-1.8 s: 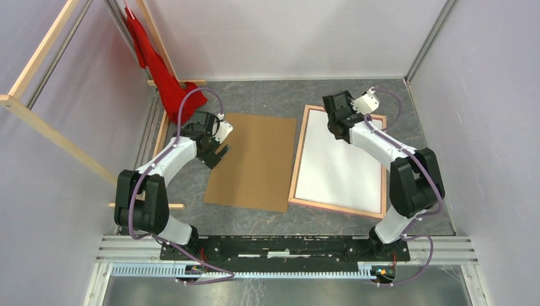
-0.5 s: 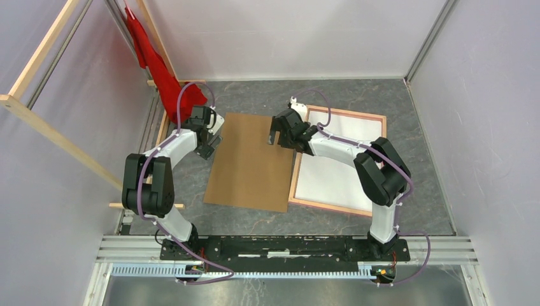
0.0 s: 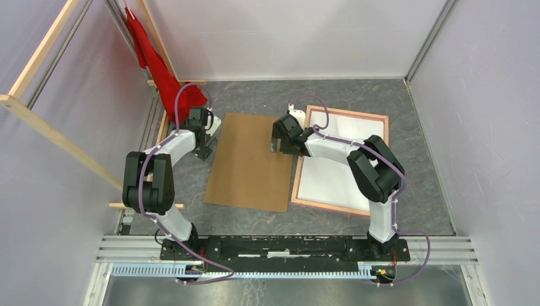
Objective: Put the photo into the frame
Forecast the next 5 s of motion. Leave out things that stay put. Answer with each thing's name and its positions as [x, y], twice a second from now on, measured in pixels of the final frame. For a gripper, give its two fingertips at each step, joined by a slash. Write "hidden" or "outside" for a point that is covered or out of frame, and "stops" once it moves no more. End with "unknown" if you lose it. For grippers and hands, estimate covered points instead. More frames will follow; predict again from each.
brown backing board: [252, 161] [252, 161] [252, 161] [252, 161] [248, 166] [246, 161] [261, 155] [279, 154] [287, 146] [278, 136] [270, 123]
robot's left gripper: [180, 144]/[199, 156] [182, 148]/[200, 160] [192, 143]/[210, 153] [200, 141]/[216, 151] [204, 143]/[217, 151] [203, 143]/[215, 151] [239, 157]/[248, 167] [234, 156]/[247, 172] [223, 124]/[237, 147] [226, 161]/[234, 190] [238, 145]/[246, 173]
robot's right gripper: [277, 147]/[298, 149] [277, 151]/[298, 153] [274, 151]/[294, 155] [272, 150]/[292, 155] [272, 159]/[289, 166] [268, 150]/[283, 155] [265, 145]/[278, 150] [276, 143]/[287, 146] [282, 127]/[295, 132] [275, 114]/[286, 122] [267, 105]/[276, 115]

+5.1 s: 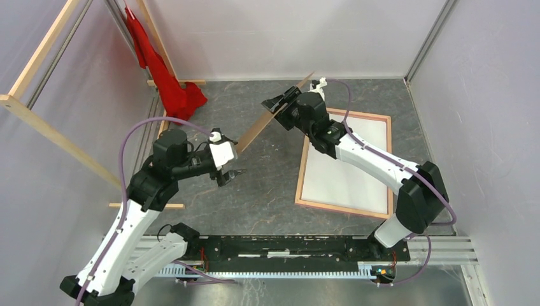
brown backing board: [269, 118] [267, 117] [253, 122] [237, 114] [224, 100] [224, 113] [224, 117] stops
wooden picture frame: [347, 160] [347, 160] [347, 160] [347, 160] [347, 160] [347, 160] [347, 160] [347, 160] [346, 160] [339, 159] [312, 156]
robot's left gripper: [238, 143]/[246, 168] [235, 142]/[237, 146] [229, 145]/[229, 145] [222, 126]/[222, 126] [212, 104]/[212, 104] [216, 114]/[216, 114] stops
robot's right gripper: [264, 102]/[273, 112] [260, 102]/[269, 113] [259, 100]/[271, 115] [300, 114]/[315, 121] [293, 154]/[306, 152] [296, 151]/[308, 149] [298, 154]/[308, 151] [301, 159]/[310, 157] [302, 159]/[307, 158] [296, 161]/[301, 160] [263, 158]/[267, 158]

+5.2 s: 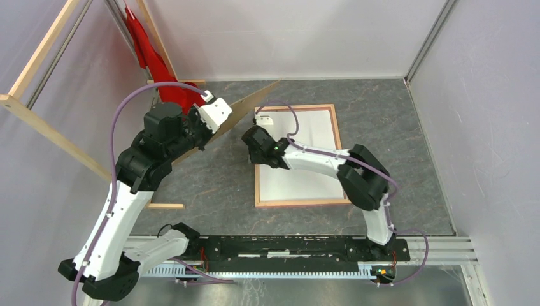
brown backing board: [226, 122] [234, 118] [232, 138] [222, 150] [219, 147] [224, 121] [248, 111] [281, 121] [301, 133] [303, 143] [303, 149]
robot's left gripper: [216, 121]/[216, 121] [215, 127]/[215, 127] [214, 144]/[214, 144] [212, 154]/[212, 154] [210, 153]/[210, 154] [197, 108]/[215, 139] [187, 96]/[212, 126] [193, 98]/[217, 125] [208, 117]/[226, 141] [215, 124]/[231, 146] [211, 125]/[228, 145]
robot's right gripper: [252, 156]/[262, 155] [262, 147]/[276, 133] [266, 148]/[270, 122] [257, 152]/[256, 130] [253, 143]/[253, 142] [254, 124]/[254, 124] [274, 109]/[274, 109] [309, 108]/[309, 108] [335, 117]/[335, 117] [335, 129]/[335, 129] [332, 132]/[332, 132]

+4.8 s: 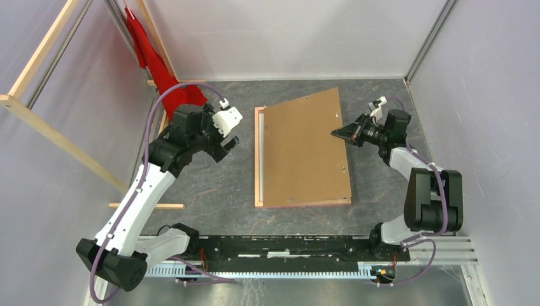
robot's left gripper: [213, 124]/[229, 145] [211, 131]/[228, 149] [217, 138]/[232, 154] [219, 144]/[233, 160] [218, 147]/[233, 164] [218, 148]/[233, 164] [218, 149]/[233, 166] [218, 149]/[232, 165] [218, 150]/[232, 166] [220, 150]/[235, 166] [232, 154]/[244, 167]
robot's right gripper: [333, 133]/[333, 133] [331, 129]/[331, 129] [329, 131]/[329, 131] [327, 130]/[327, 130] [326, 129]/[326, 129] [325, 130]/[325, 130] [325, 133]/[325, 133] [321, 134]/[328, 141] [323, 133]/[341, 138] [327, 124]/[346, 126] [312, 130]/[329, 134]

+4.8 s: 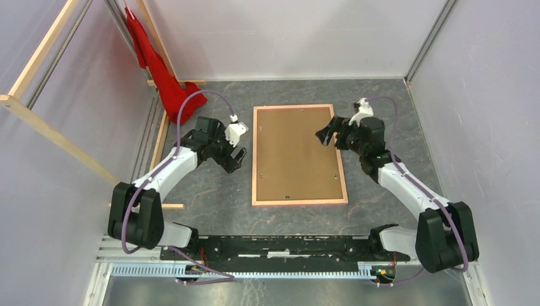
robot's left gripper: [226, 151]/[240, 166] [240, 157]/[251, 167] [248, 162]/[254, 166] stops
robot's right gripper: [318, 133]/[336, 136] [276, 156]/[294, 152] [263, 178]/[276, 172] [258, 177]/[270, 172] [254, 181]/[265, 175] [255, 181]/[261, 178] [258, 180]/[261, 178] [264, 174]/[264, 174] stops

